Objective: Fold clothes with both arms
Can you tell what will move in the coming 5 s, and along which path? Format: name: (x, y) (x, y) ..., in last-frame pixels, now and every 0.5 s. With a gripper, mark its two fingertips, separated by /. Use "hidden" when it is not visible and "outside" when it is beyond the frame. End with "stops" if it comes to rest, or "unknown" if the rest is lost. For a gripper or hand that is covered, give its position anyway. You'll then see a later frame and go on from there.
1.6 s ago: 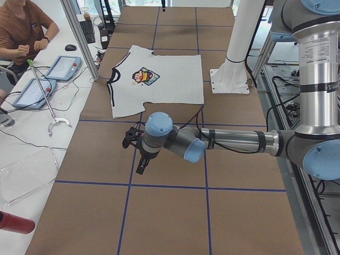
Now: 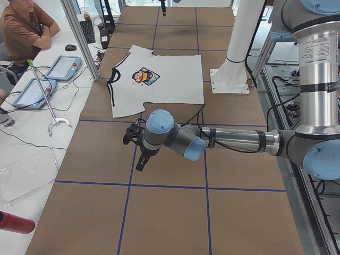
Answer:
robot's right gripper: (165, 16)/(164, 12) (151, 27)/(151, 23) (139, 37)/(140, 33) (132, 44)/(135, 40) (131, 48)/(134, 44) (131, 48)/(134, 45) (132, 47)/(132, 47) (130, 52)/(130, 52) (127, 61)/(127, 61) (124, 61)/(125, 61) (122, 61)/(124, 59)

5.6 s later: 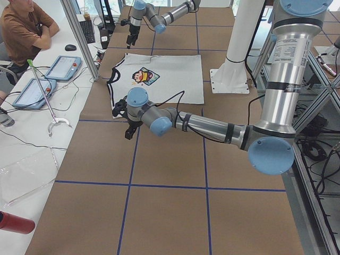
robot's left gripper: (131, 137)/(139, 124) (124, 126)/(129, 113) (115, 122)/(118, 110) (114, 118)/(117, 108) (117, 117)/(118, 111) (116, 118)/(117, 113) (115, 118)/(116, 114) (115, 116)/(115, 116) (116, 100)/(116, 100) (127, 83)/(127, 83) (123, 85)/(123, 85)
robot's right gripper: (129, 49)/(133, 46) (146, 35)/(149, 33) (159, 26)/(162, 24) (161, 26)/(164, 24) (161, 26)/(163, 24) (161, 26)/(163, 24) (161, 26)/(163, 24) (161, 26)/(163, 24) stops

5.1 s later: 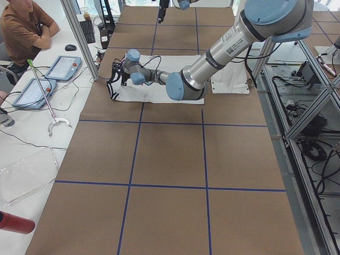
robot's left gripper: (122, 85)/(122, 85) (121, 85)/(121, 83) (130, 86)/(131, 78) (153, 78)/(153, 68) (163, 74)/(162, 63) (164, 73)/(163, 62) (164, 73)/(163, 62) (164, 73)/(163, 61) (164, 73)/(163, 62) (165, 72)/(164, 61) (186, 75)/(183, 64)
robot's right gripper: (160, 24)/(162, 22) (159, 24)/(162, 22) (161, 31)/(164, 29) (173, 45)/(178, 42) (183, 51)/(190, 49) (192, 55)/(199, 52) (197, 57)/(203, 54) (199, 57)/(203, 55) stops

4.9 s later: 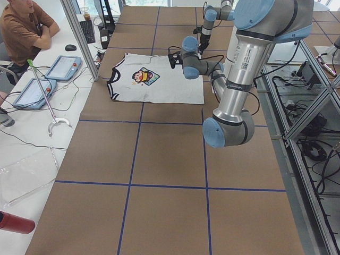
white printed T-shirt: (156, 79) (156, 78) (156, 78) (156, 78) (156, 78) (156, 78) (157, 78) (160, 77) (163, 76) (159, 76) (155, 77)
robot's left gripper: (183, 73)/(180, 63) (201, 91)/(196, 82) (206, 103)/(201, 95) (206, 104)/(201, 98) (206, 105)/(202, 100) (205, 104)/(203, 102) (204, 101)/(204, 100) (205, 89)/(205, 89) (212, 85)/(212, 85) (206, 78)/(206, 78) (176, 76)/(176, 76)
robot's right gripper: (201, 55)/(201, 55) (201, 54)/(201, 54) (199, 53)/(199, 53) (198, 53)/(198, 53) (199, 53)/(199, 53) (198, 53)/(198, 53) (198, 53)/(198, 53) (201, 52)/(201, 52) (207, 49)/(207, 49) (197, 42)/(197, 42) (177, 42)/(177, 42)

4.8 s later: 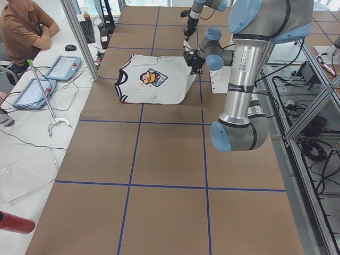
white printed T-shirt: (157, 76) (151, 77) (146, 77) (144, 77) stops
robot's left gripper: (190, 74)/(190, 74) (156, 83)/(156, 83) (139, 91)/(139, 91) (130, 92)/(130, 92) (126, 97)/(126, 96) (123, 97)/(123, 95) (118, 96)/(118, 93) (122, 96)/(121, 93) (125, 95)/(125, 90) stops
robot's right gripper: (186, 41)/(186, 41) (164, 42)/(164, 42) (147, 44)/(147, 44) (138, 48)/(138, 48) (135, 49)/(135, 49) (132, 50)/(134, 49) (138, 46)/(142, 44) (152, 51)/(157, 49) (160, 54)/(165, 53) (163, 57)/(169, 55) (165, 57)/(170, 55)

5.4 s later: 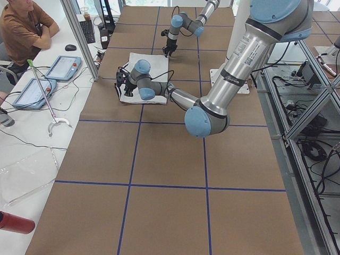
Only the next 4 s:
white printed T-shirt: (143, 79) (144, 78) (150, 77) (167, 74) (184, 71) (188, 70) stops
robot's left gripper: (126, 95)/(125, 91) (126, 96)/(125, 91) (126, 95)/(126, 91) (133, 91)/(133, 86) (146, 87)/(145, 81) (170, 87)/(167, 78) (184, 90)/(180, 78) (185, 95)/(182, 84) (184, 98)/(180, 89)
robot's right gripper: (166, 57)/(170, 56) (168, 56)/(168, 56) (178, 51)/(178, 51) (207, 51)/(208, 51) (222, 51)/(224, 49) (198, 49)/(205, 44) (167, 40)/(175, 38) (161, 37)/(169, 35) (160, 38)/(167, 36)

